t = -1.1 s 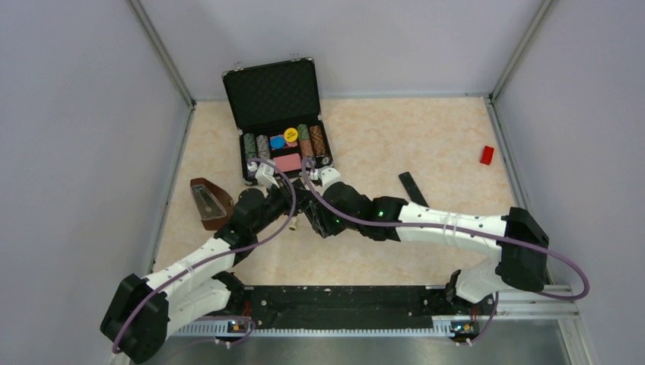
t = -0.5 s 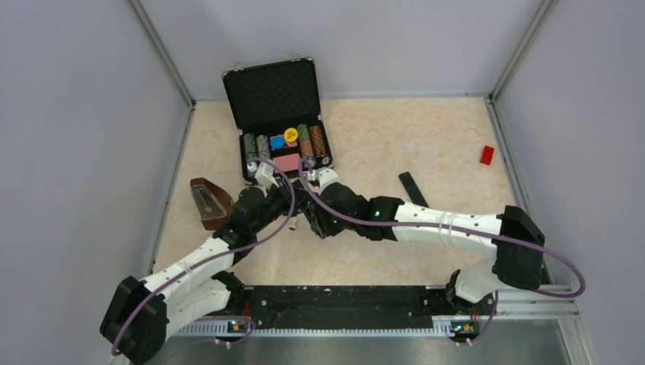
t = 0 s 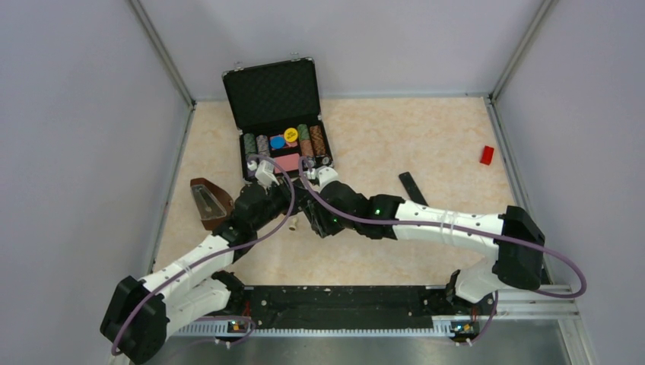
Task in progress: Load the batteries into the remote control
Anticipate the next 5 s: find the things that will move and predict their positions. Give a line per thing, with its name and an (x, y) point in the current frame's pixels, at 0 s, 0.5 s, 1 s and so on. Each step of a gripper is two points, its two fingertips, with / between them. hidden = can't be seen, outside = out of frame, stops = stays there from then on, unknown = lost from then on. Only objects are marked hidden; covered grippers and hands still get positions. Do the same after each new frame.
black remote control with buttons: (311, 215) (311, 215) (311, 215) (308, 213) (317, 200) (320, 189) (322, 187) (322, 186) (323, 183) (324, 180) (324, 177)
robot's left gripper: (315, 194)/(318, 193) (317, 196)/(320, 194) (319, 196)/(322, 195) (319, 196)/(322, 194) (321, 184)/(323, 182) (326, 171)/(327, 168) (326, 169)/(326, 165) (327, 166)/(326, 162) (329, 166)/(328, 162) (329, 163)/(328, 159) (332, 158)/(330, 154)
robot's right gripper: (314, 225)/(323, 220) (315, 225)/(326, 218) (314, 225)/(328, 217) (306, 220)/(329, 208) (332, 195)/(355, 192) (332, 193)/(350, 192) (327, 192)/(343, 190) (321, 183)/(332, 183) (317, 177)/(324, 178) (317, 172)/(321, 173) (319, 165)/(324, 167)

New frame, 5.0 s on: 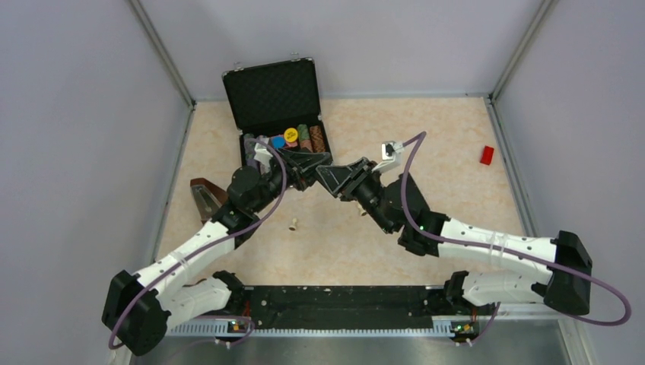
black remote control with buttons: (324, 176) (326, 195) (326, 198) (328, 196) (329, 193) (347, 185) hidden (384, 200) stops
robot's left gripper: (332, 158)/(331, 154) (333, 175)/(333, 172) (344, 180)/(345, 180) (349, 186)/(350, 187) (348, 184)/(349, 185) (322, 178)/(339, 179) (273, 183)/(298, 175) (273, 183)/(299, 175) (271, 186)/(297, 178) (245, 193)/(272, 182) (225, 217)/(249, 205)
robot's right gripper: (319, 165)/(324, 167) (336, 179)/(356, 176) (328, 217)/(342, 199) (324, 223)/(331, 212) (326, 215)/(327, 213) (339, 207)/(342, 205) (395, 207)/(398, 206) (393, 205)/(396, 203) (382, 210)/(394, 202) (393, 195)/(426, 188) (456, 196)/(491, 203)

